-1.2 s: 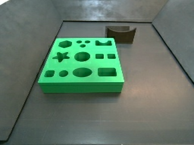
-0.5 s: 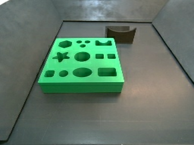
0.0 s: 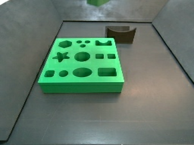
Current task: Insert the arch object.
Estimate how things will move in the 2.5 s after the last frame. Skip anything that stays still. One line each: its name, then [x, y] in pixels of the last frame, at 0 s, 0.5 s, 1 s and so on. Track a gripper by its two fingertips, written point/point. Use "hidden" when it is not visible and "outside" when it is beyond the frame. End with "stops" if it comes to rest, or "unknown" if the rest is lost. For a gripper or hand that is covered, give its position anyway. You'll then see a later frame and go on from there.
green arch block: [98, 1] [85, 5] [87, 18] [95, 27] [102, 30] [104, 36]
robot gripper: outside [84, 1]/[76, 0] [83, 18]/[78, 13] [88, 26]/[87, 20] [95, 29]/[96, 23] [97, 35]/[98, 29]

